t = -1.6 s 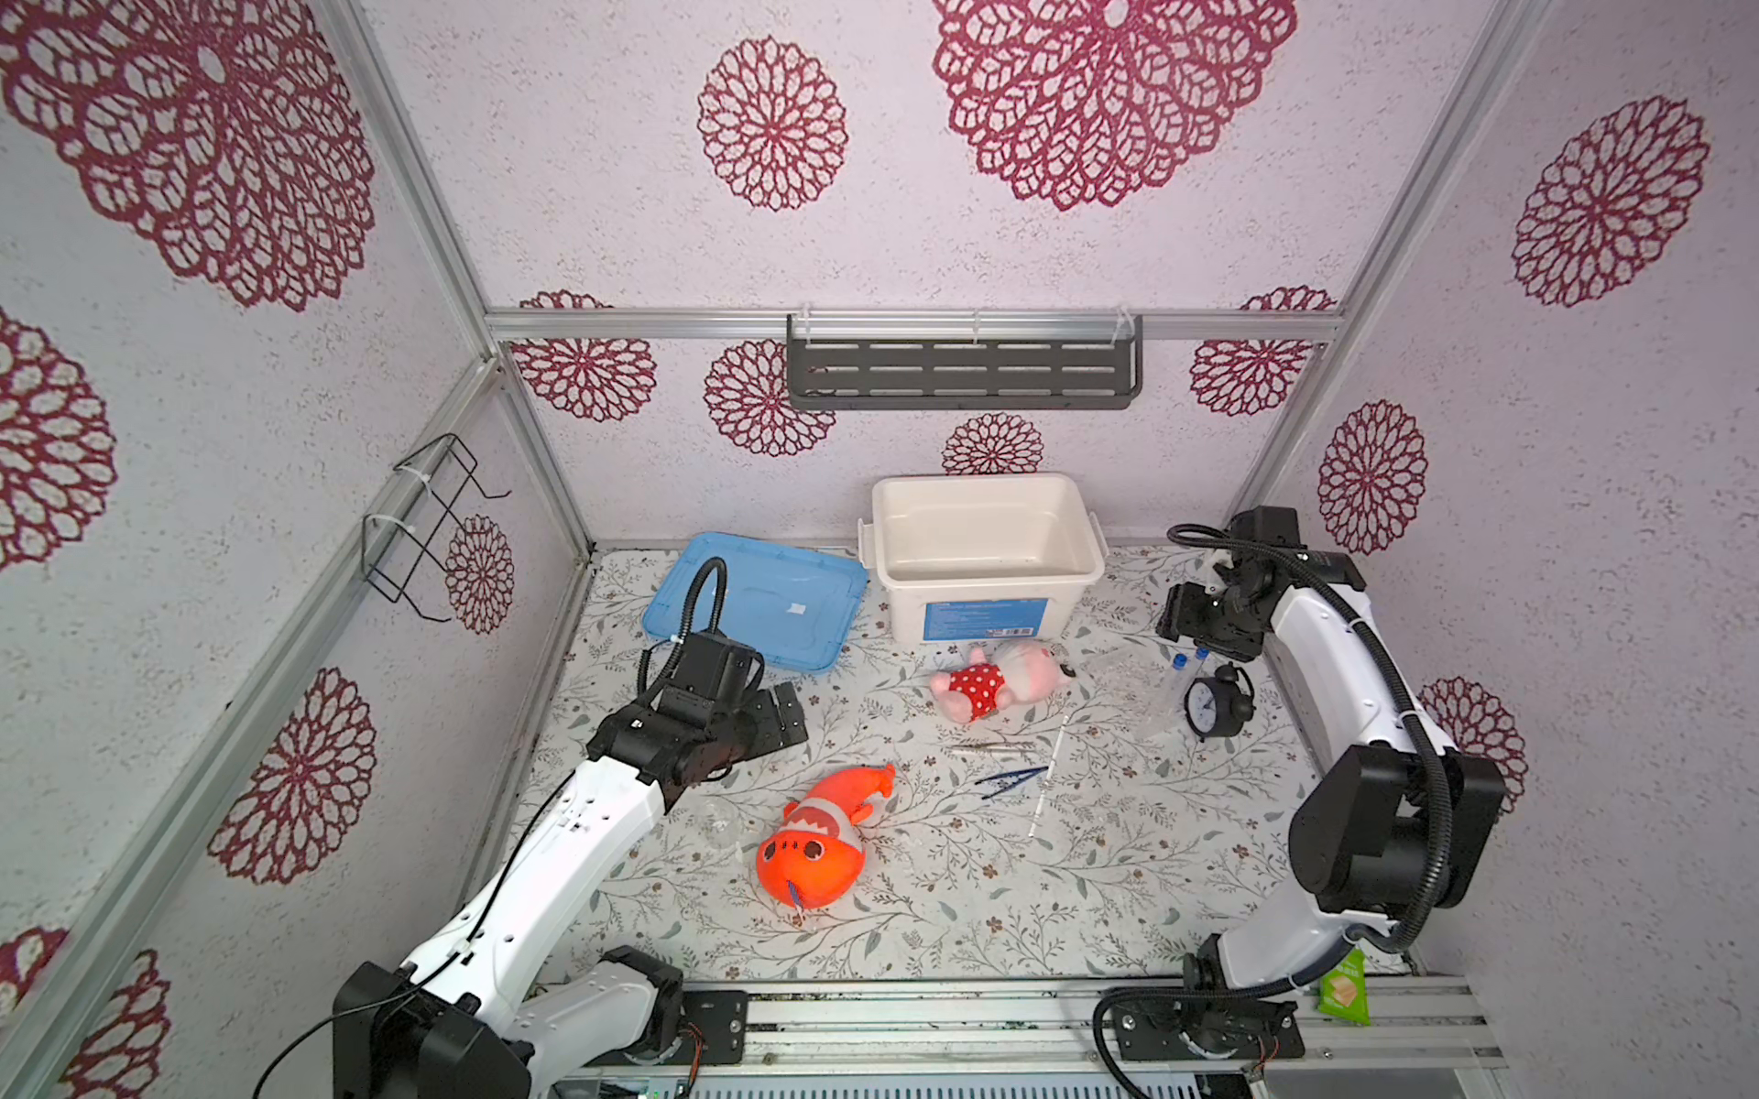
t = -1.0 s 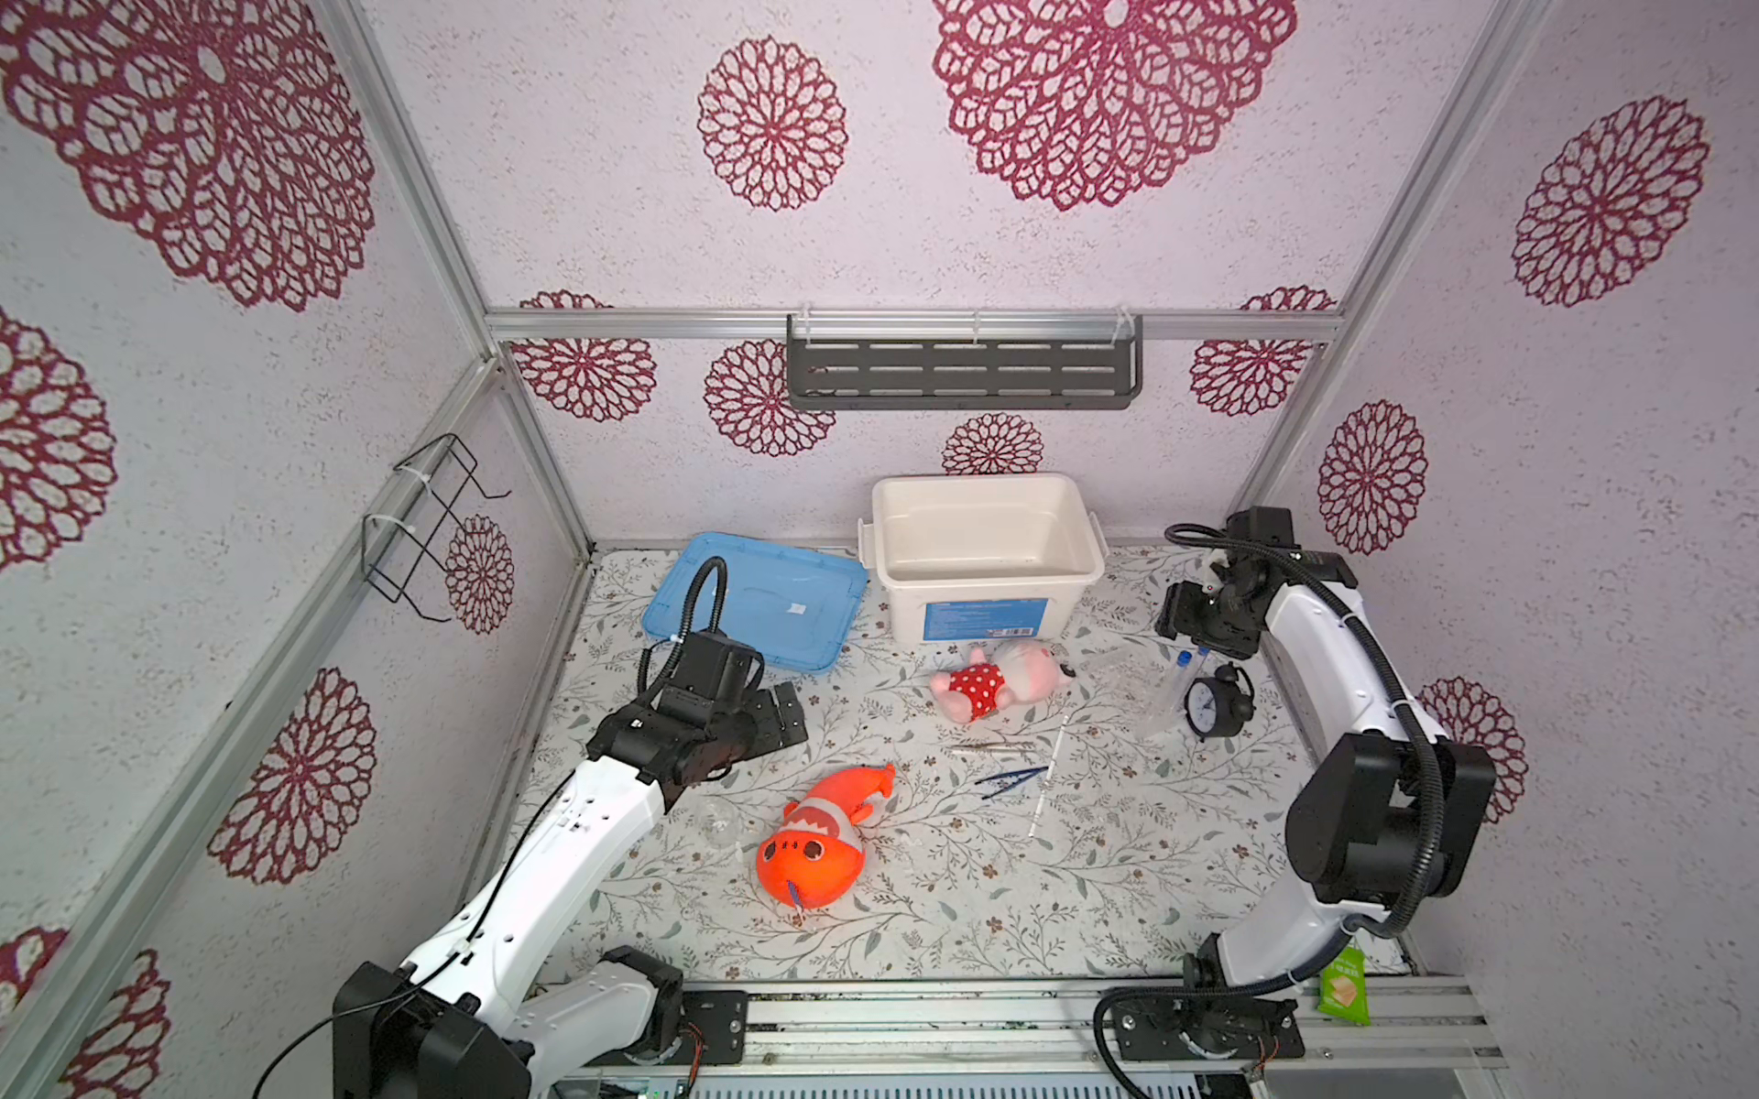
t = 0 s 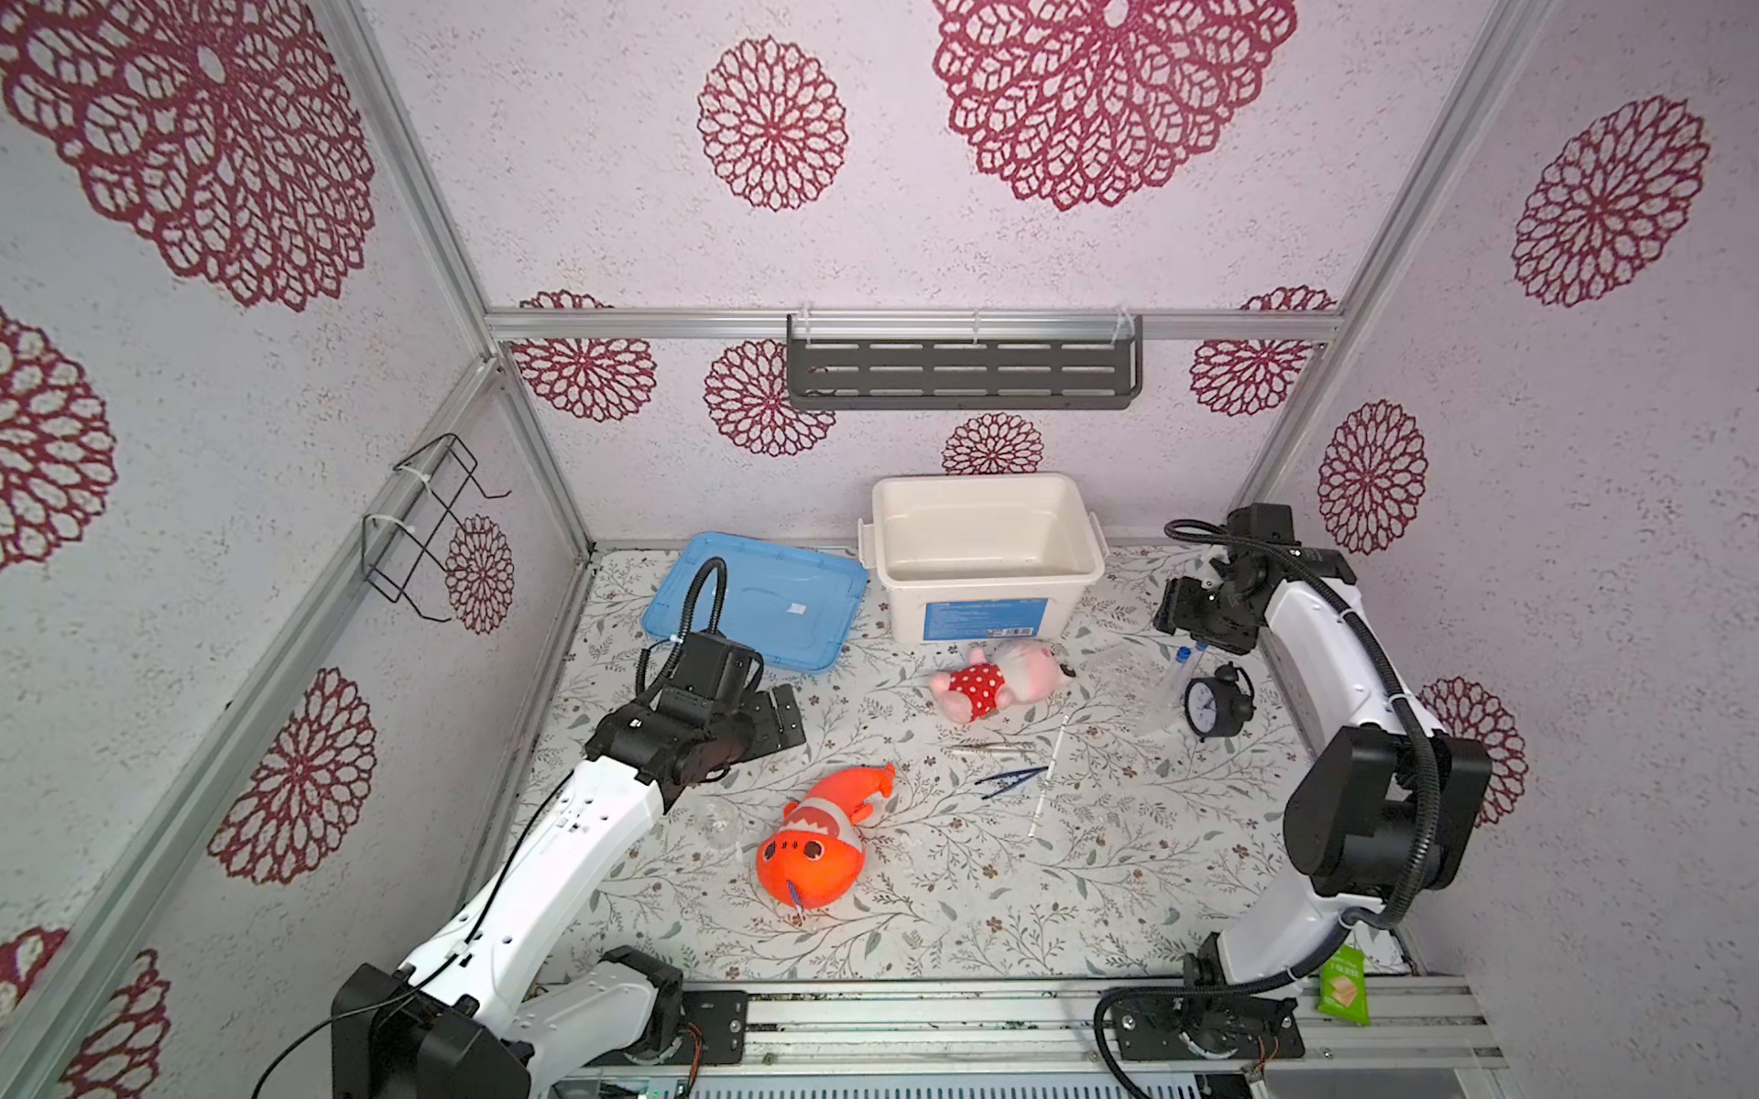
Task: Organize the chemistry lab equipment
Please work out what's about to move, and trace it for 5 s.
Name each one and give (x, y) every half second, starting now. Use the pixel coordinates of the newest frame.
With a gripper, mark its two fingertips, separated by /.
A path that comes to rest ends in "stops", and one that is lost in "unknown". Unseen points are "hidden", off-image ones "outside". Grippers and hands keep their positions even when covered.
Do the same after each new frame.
robot's left gripper: (729, 739)/(797, 715) (729, 739)/(797, 715) (730, 739)/(798, 715) (731, 733)/(799, 710) (728, 712)/(798, 690) (723, 708)/(795, 691) (762, 703)/(828, 687) (778, 700)/(844, 685) (769, 703)/(837, 688) (695, 801)/(737, 775) (714, 817)/(742, 799)
robot's right gripper: (1157, 622)/(1202, 636) (1157, 622)/(1203, 637) (1156, 629)/(1202, 644) (1164, 602)/(1212, 617) (1164, 578)/(1212, 592) (1039, 652)/(1081, 655) (998, 772)/(1038, 772) (1027, 790)/(1059, 795) (1019, 759)/(1047, 765) (977, 722)/(1005, 726) (960, 701)/(987, 704)

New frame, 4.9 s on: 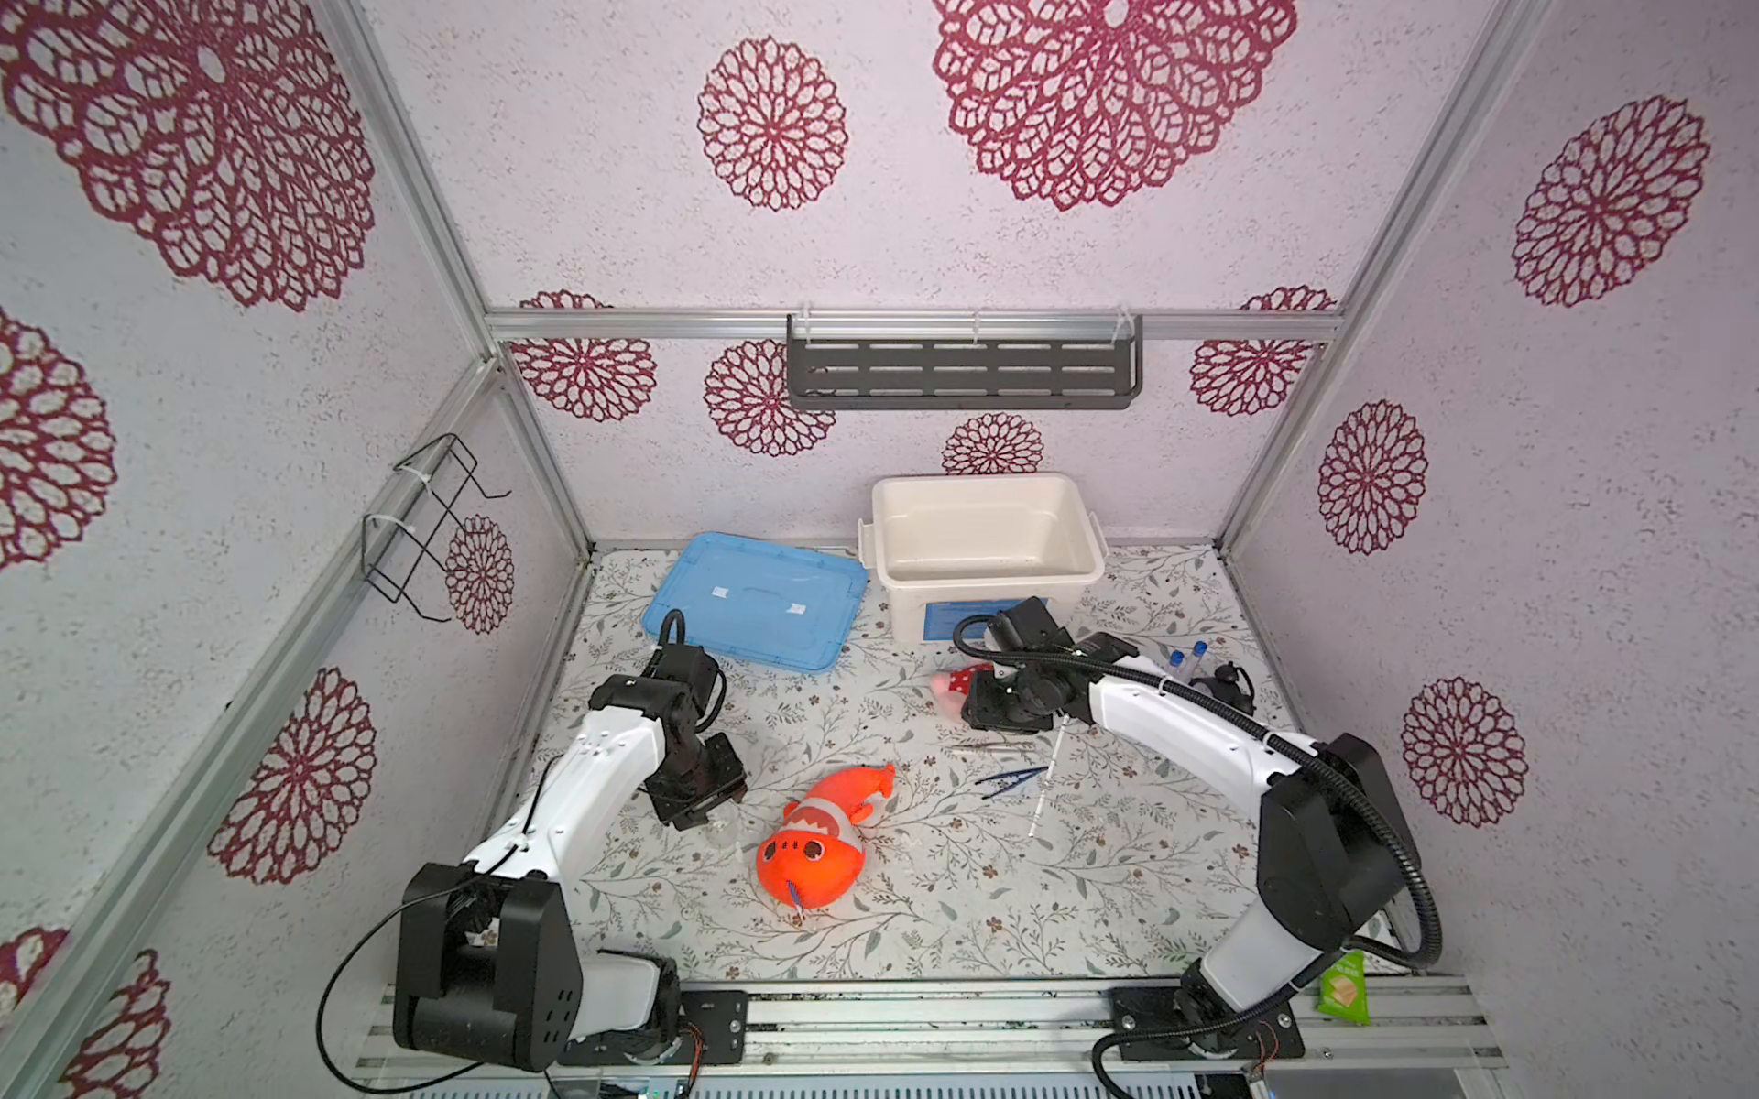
white plastic bin: (984, 555) (984, 555) (984, 555) (984, 555) (984, 555) (979, 557) (940, 576) (902, 608) stops
robot's left gripper: (710, 820)/(741, 801) (719, 821)/(737, 809) (714, 808)/(720, 804) (691, 741)/(697, 737) (705, 649)/(710, 645) (707, 629)/(712, 625) (689, 612)/(695, 609) (709, 586)/(715, 583) (809, 548)/(815, 546) (848, 578)/(854, 577) (872, 609)/(878, 609)
robot's right gripper: (963, 714)/(990, 717) (950, 666)/(977, 669) (948, 636)/(976, 639) (941, 554)/(976, 559) (901, 558)/(932, 563) (854, 569)/(881, 576) (811, 616)/(840, 621) (799, 637)/(831, 637) (921, 551)/(959, 556) (1003, 566)/(1043, 576) (1030, 550)/(1066, 559)

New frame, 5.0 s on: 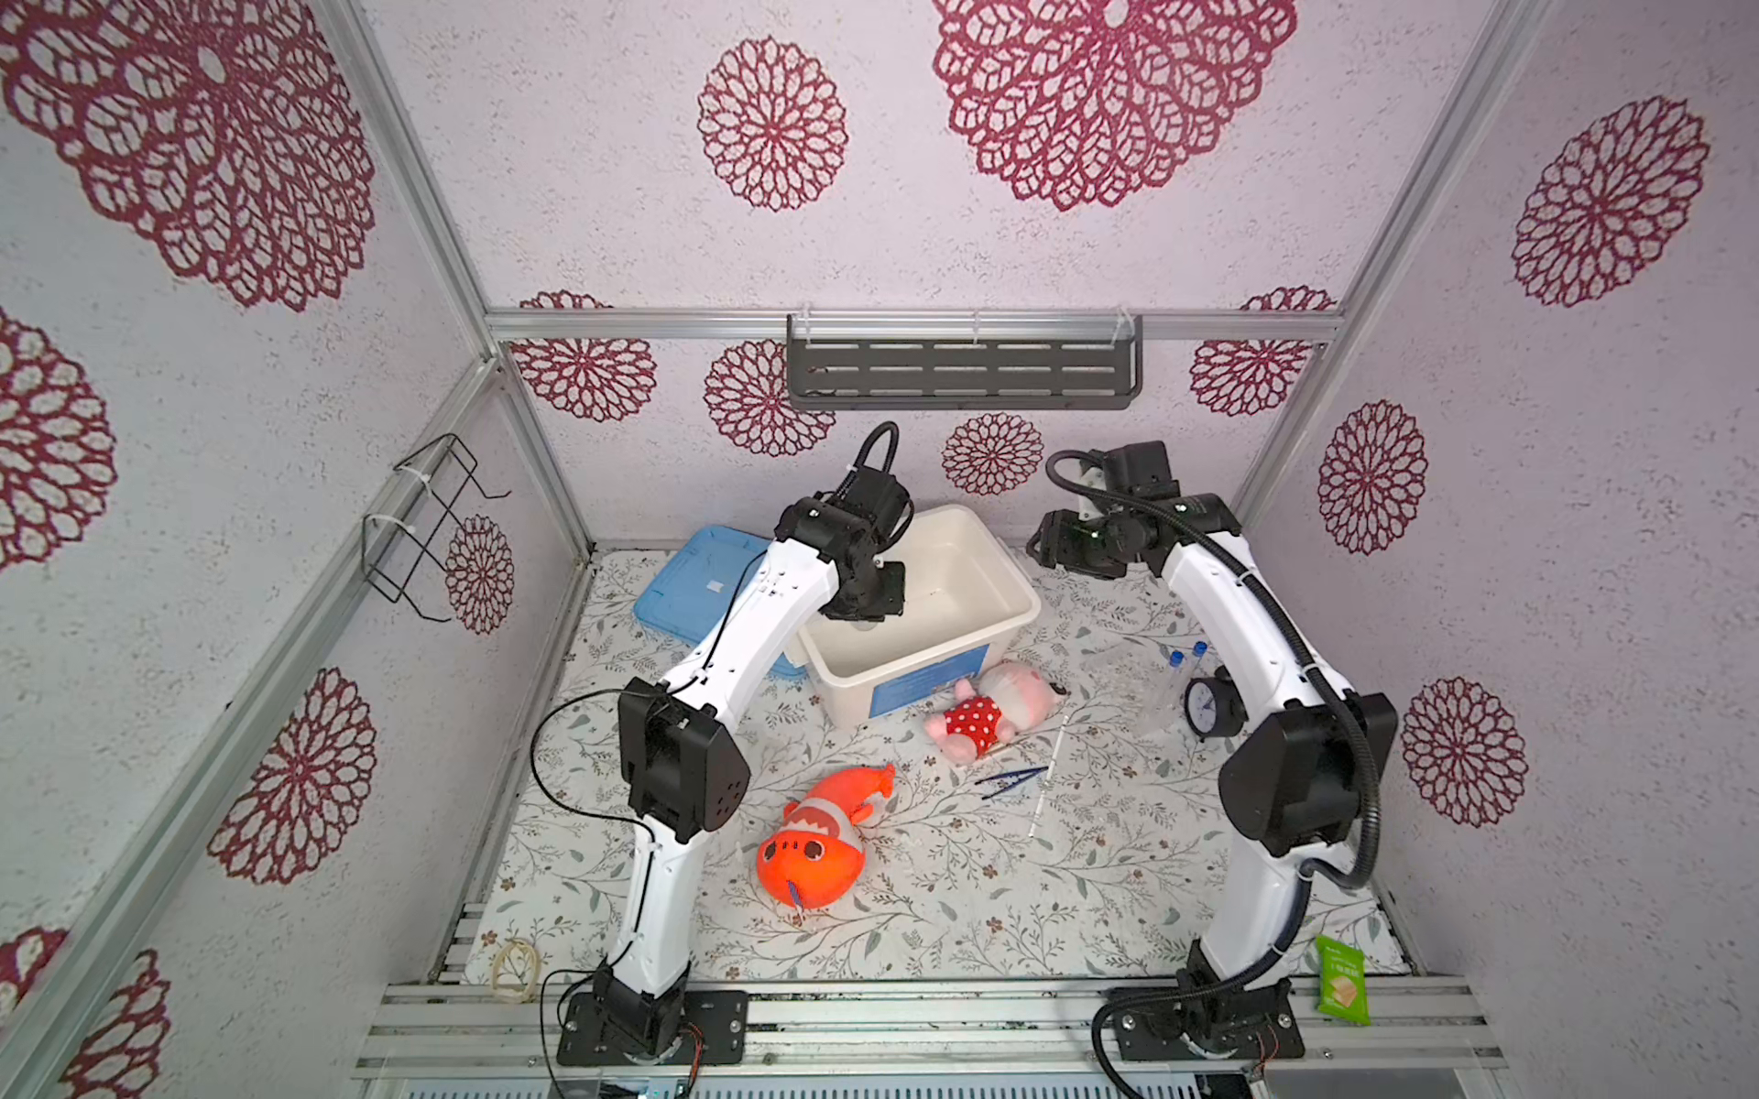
white plastic bin: (904, 610) (910, 607) (940, 580) (958, 577) (967, 580) (934, 582) (908, 595) (897, 599) stops
blue plastic lid: (739, 599) (739, 599) (739, 599) (739, 599) (739, 599) (720, 599) (697, 595) stops
robot's left gripper: (873, 610)/(879, 610) (870, 624)/(876, 624) (873, 611)/(879, 612) (886, 597)/(892, 597) (890, 594)/(896, 595) (881, 594)/(887, 594) (854, 633)/(860, 634) (839, 638)/(844, 640) (847, 653)/(852, 654) (854, 650)/(859, 651) (835, 642)/(840, 641)
robot's right gripper: (1027, 549)/(1063, 557) (1015, 589)/(1032, 590) (1040, 581)/(1049, 581) (1062, 586)/(1072, 587) (1072, 585)/(1082, 586) (1029, 584)/(1038, 585) (994, 593)/(1004, 593) (993, 581)/(1023, 581) (1010, 546)/(1045, 546) stops

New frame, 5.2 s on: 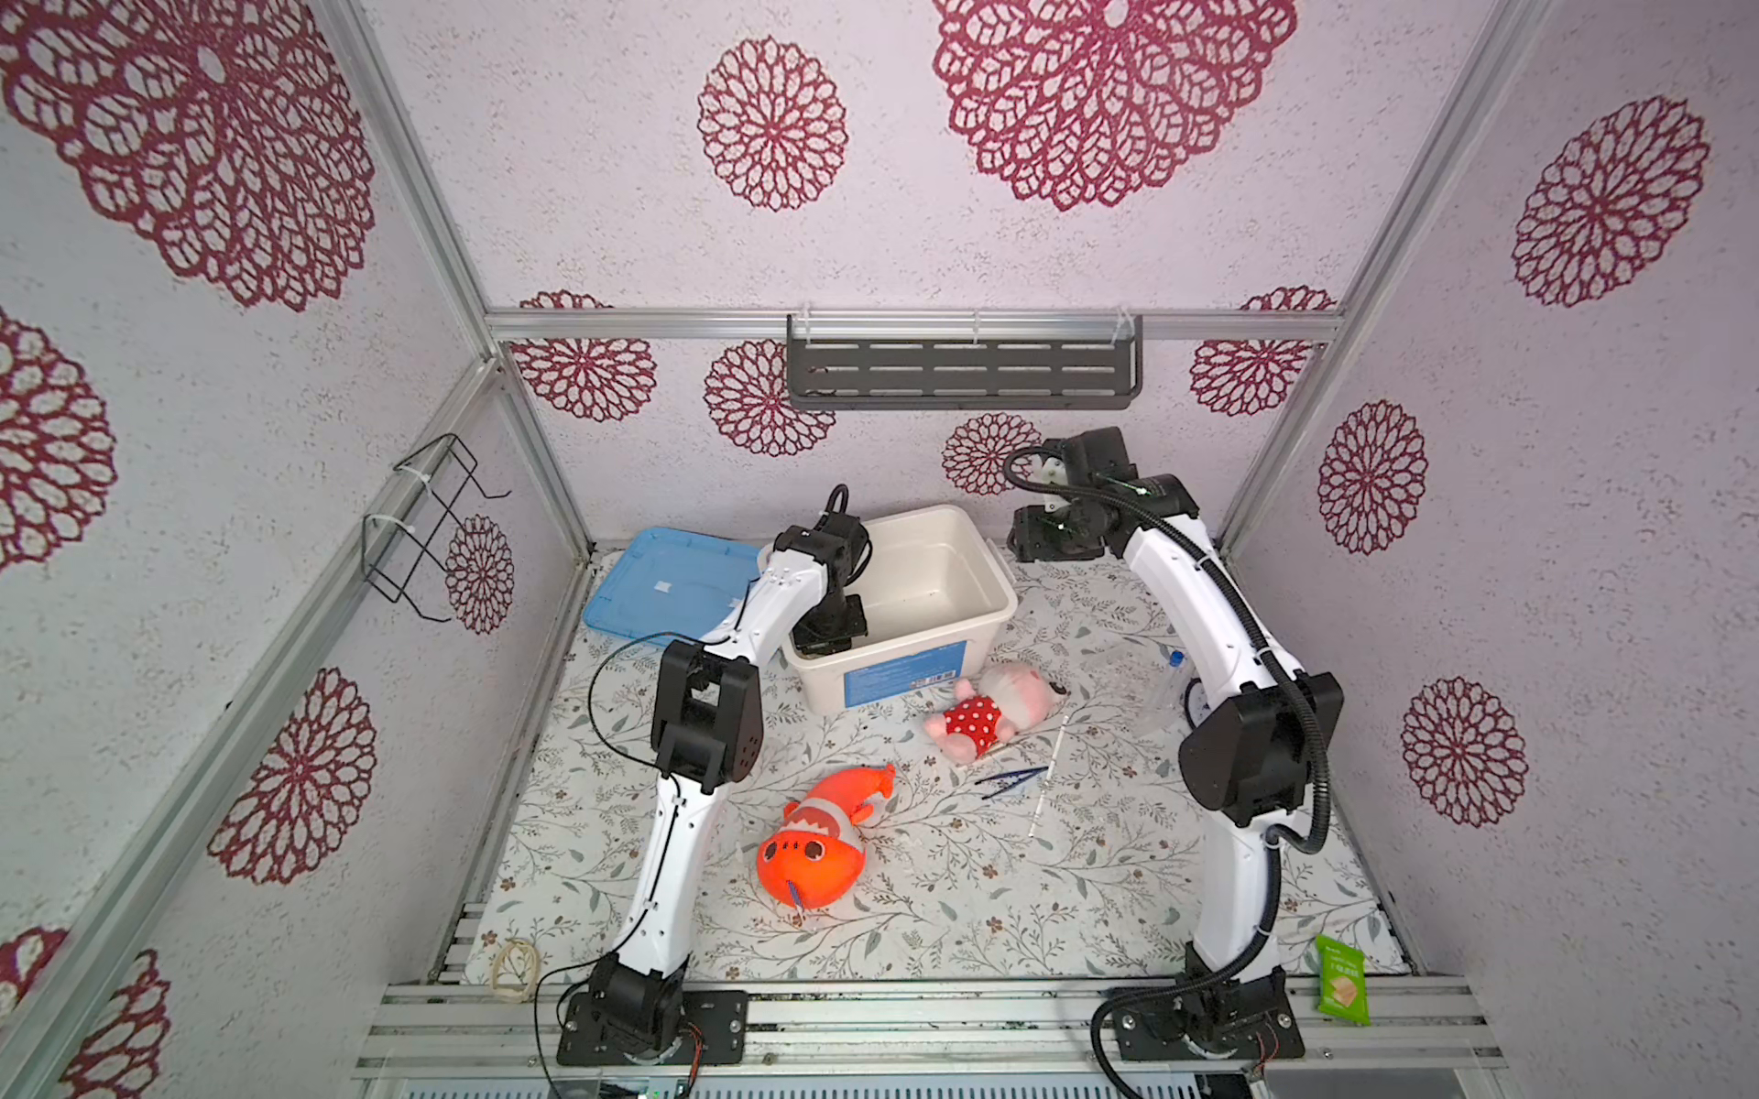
robot's left gripper: (832, 651)/(837, 650) (825, 653)/(844, 647) (821, 632)/(846, 623) (810, 575)/(838, 562) (701, 677)/(722, 666) (736, 739)/(760, 732) (751, 741)/(774, 736) (759, 733)/(767, 731) (725, 648)/(734, 645) (762, 585)/(771, 582) (840, 566)/(847, 564)
robot's right gripper: (1011, 542)/(1048, 541) (1011, 543)/(1048, 543) (1010, 549)/(1045, 549) (1003, 562)/(1039, 560) (904, 660)/(926, 627) (907, 630)/(932, 589) (924, 604)/(954, 562) (924, 604)/(954, 563) (931, 588)/(964, 550) (986, 557)/(1029, 533) (1034, 589)/(1080, 575)

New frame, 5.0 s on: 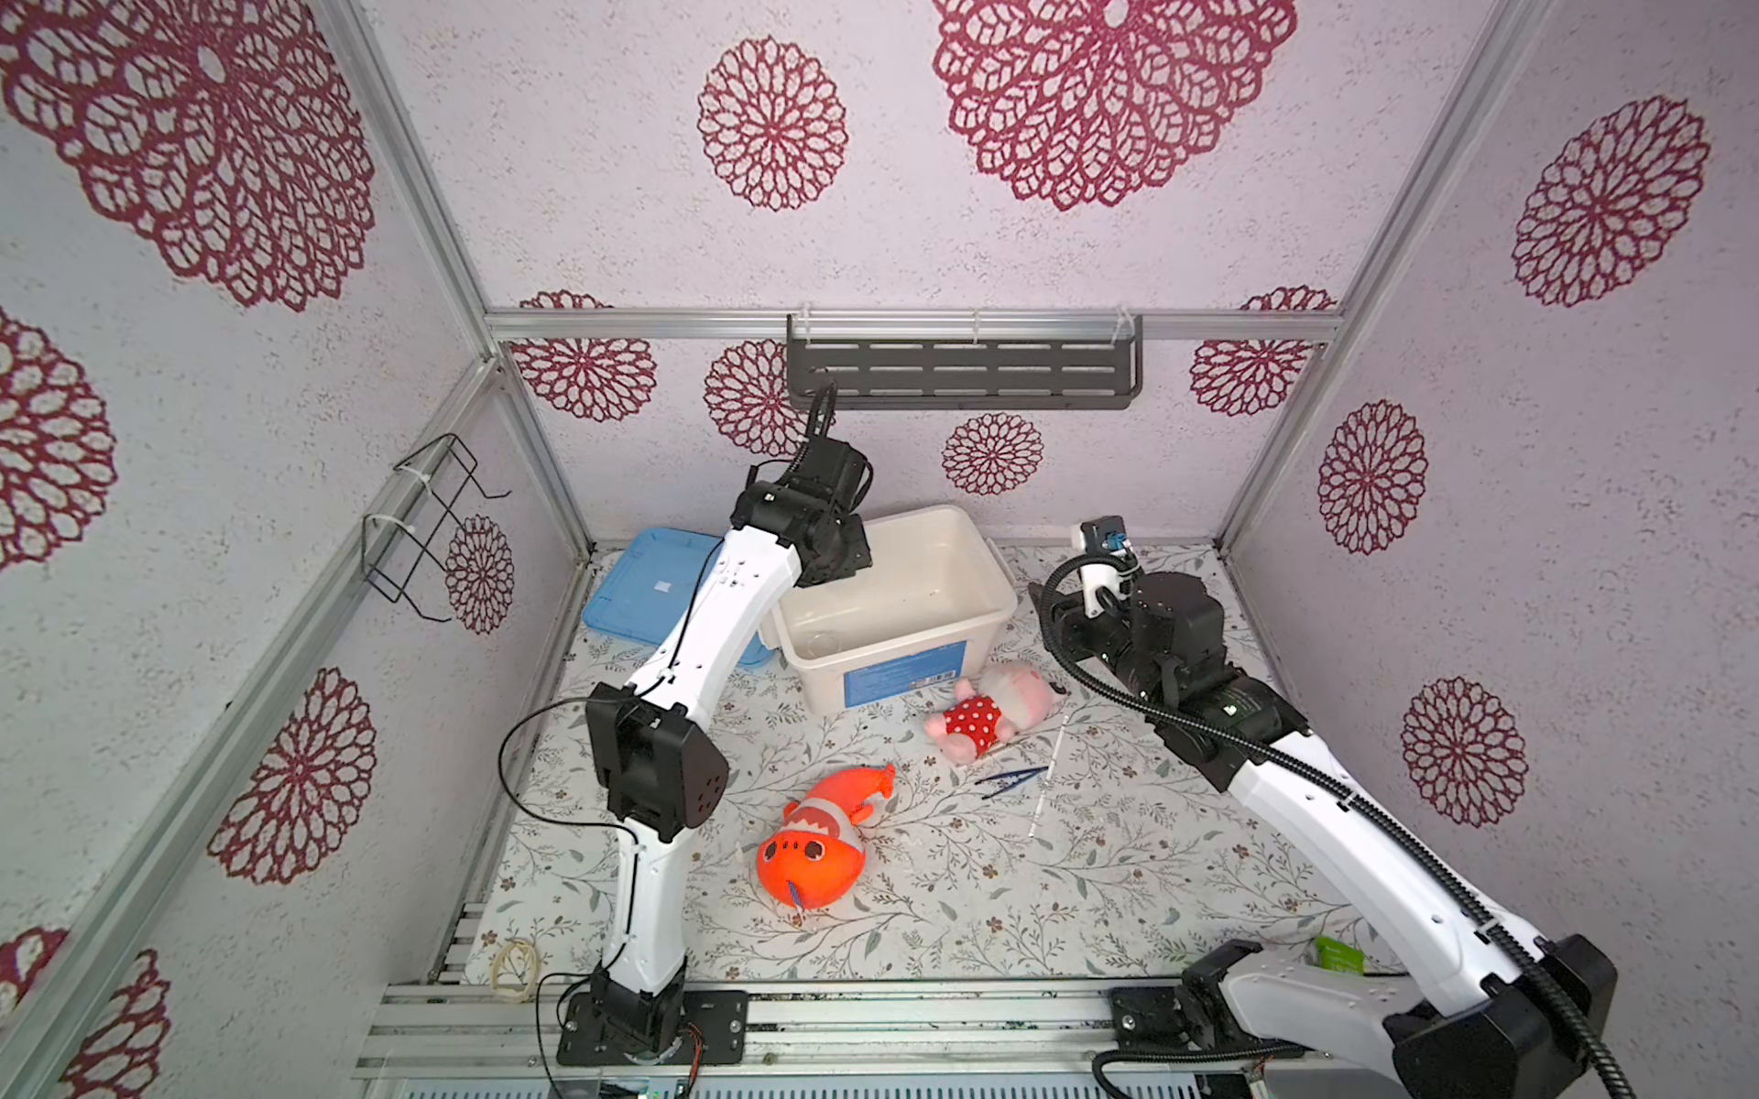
robot's left gripper: (835, 564)/(843, 561) (879, 608)/(886, 607) (867, 631)/(875, 630) (848, 625)/(871, 620) (807, 546)/(834, 540) (701, 597)/(730, 588) (775, 651)/(809, 649) (943, 762)/(984, 782) (1008, 795)/(1044, 817) (1023, 798)/(1050, 813) (1018, 799)/(1034, 808)
robot's right gripper: (1031, 587)/(1077, 573) (1046, 589)/(1093, 577) (1027, 590)/(1072, 579) (1043, 609)/(1088, 607) (1076, 726)/(1110, 738) (1038, 807)/(1071, 819) (1054, 761)/(1088, 778) (1135, 699)/(1171, 728) (1234, 710)/(1266, 745) (1278, 730)/(1311, 768) (1290, 725)/(1322, 763)

